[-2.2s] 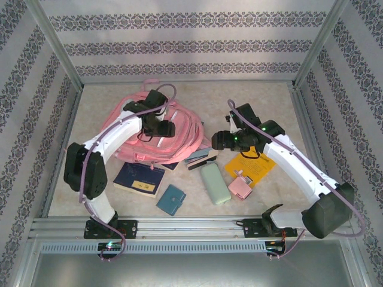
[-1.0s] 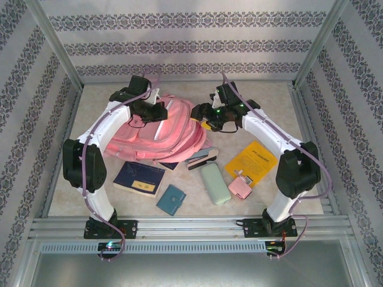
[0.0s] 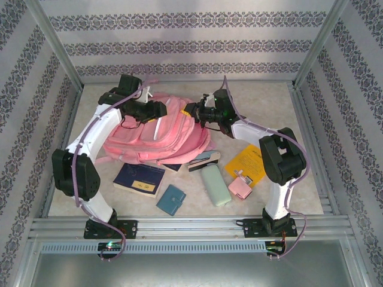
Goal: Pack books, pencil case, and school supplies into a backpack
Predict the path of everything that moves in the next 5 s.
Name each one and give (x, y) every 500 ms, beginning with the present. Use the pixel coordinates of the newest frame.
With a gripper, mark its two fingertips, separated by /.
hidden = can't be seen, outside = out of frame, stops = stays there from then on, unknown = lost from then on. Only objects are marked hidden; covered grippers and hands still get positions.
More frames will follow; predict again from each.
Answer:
pink pencil sharpener: (241, 187) (241, 187) (241, 187) (241, 187) (241, 187) (241, 187) (241, 187) (241, 187) (243, 183) (244, 177) (244, 171)
robot's left gripper: (160, 117)/(169, 114) (170, 116)/(181, 116) (167, 120)/(177, 120) (171, 120)/(171, 120) (163, 116)/(164, 116) (162, 113)/(162, 113) (164, 119)/(164, 119) stops
robot's right gripper: (181, 110)/(182, 112) (179, 107)/(180, 108) (178, 106)/(178, 107) (178, 106)/(179, 108) (199, 111)/(211, 116) (225, 156)/(242, 159) (229, 185)/(252, 184) (230, 187)/(252, 185) (238, 181)/(254, 188) (236, 168)/(249, 178) (231, 165)/(251, 174)

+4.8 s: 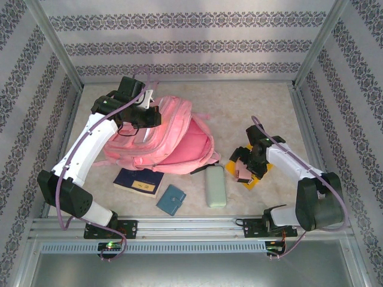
pink backpack: (159, 135) (159, 135) (159, 135) (163, 133) (167, 129) (172, 126) stops
navy book with yellow label: (139, 179) (139, 179) (139, 179) (142, 180) (146, 182) (150, 183) stops
robot's left gripper: (163, 121)/(163, 121) (163, 122)/(163, 121) (163, 122)/(163, 122) (165, 115)/(165, 115) (170, 111)/(170, 111) (176, 105)/(176, 105) (173, 100)/(173, 100) (171, 103)/(172, 103) stops
robot's right gripper: (234, 162)/(251, 173) (230, 171)/(250, 177) (236, 171)/(249, 174) (224, 135)/(237, 140) (187, 123)/(196, 132) (168, 122)/(176, 132) (160, 119)/(174, 130) (183, 115)/(191, 122) (195, 112)/(204, 118) (206, 164)/(226, 161) (204, 187)/(225, 184)

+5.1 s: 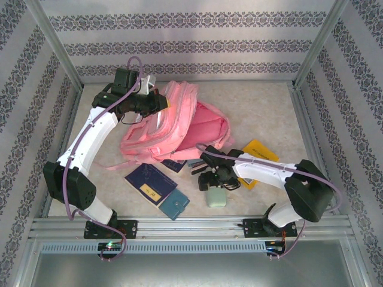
mint green pencil case: (216, 187) (219, 185) (226, 177) (239, 149) (220, 117) (202, 116) hidden hidden hidden hidden hidden
robot's right gripper: (204, 188)/(225, 185) (210, 187)/(224, 186) (216, 176)/(229, 176) (231, 143)/(244, 146) (217, 107)/(227, 113) (192, 110)/(203, 117) (175, 110)/(186, 121) (175, 109)/(189, 120) (200, 116)/(216, 123) (211, 152)/(219, 151) (189, 191)/(190, 190)

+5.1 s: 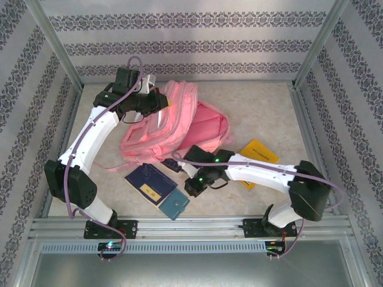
small teal notebook: (174, 204) (177, 203) (196, 193) (205, 189) (205, 189) (208, 185) (208, 184) (208, 184) (207, 184) (211, 183) (211, 183)
robot's right gripper: (188, 192)/(188, 192) (170, 204)/(170, 203) (189, 191)/(189, 191) (204, 179)/(210, 177) (213, 193)/(214, 193) (214, 176)/(215, 176) (200, 179)/(220, 173) (196, 184)/(215, 177) (193, 186)/(210, 179) (202, 187)/(215, 181) (205, 187)/(214, 183)

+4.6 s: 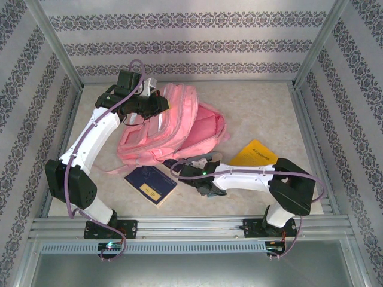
small teal notebook: (212, 183) (211, 184) (211, 184) (214, 183) (215, 182) (216, 182) hidden (218, 129) (201, 114) hidden hidden
robot's right gripper: (205, 186)/(215, 181) (204, 188)/(213, 183) (200, 188)/(209, 183) (205, 189)/(212, 185) (206, 189)/(213, 184) (210, 186)/(211, 186) (215, 170)/(215, 170) (221, 129)/(222, 129) (194, 117)/(194, 117) (169, 120)/(175, 128) (184, 106)/(187, 112)

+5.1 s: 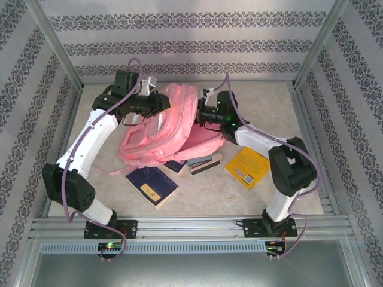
robot's left gripper: (172, 107)/(174, 105) (174, 87)/(187, 84) (181, 103)/(194, 102) (184, 103)/(193, 102) (186, 104)/(195, 103) (193, 104)/(193, 104) (191, 102)/(191, 102) (187, 102)/(187, 102) (188, 105)/(188, 105) (185, 107)/(188, 107) (180, 108)/(192, 108)
robot's right gripper: (178, 106)/(180, 110) (173, 105)/(174, 109) (173, 107)/(173, 108) (173, 107)/(173, 108) (173, 107)/(173, 108) (173, 108)/(173, 109) (179, 106)/(181, 110) (196, 98)/(200, 108) (186, 90)/(189, 105) (184, 97)/(184, 98) (184, 98)/(185, 99)

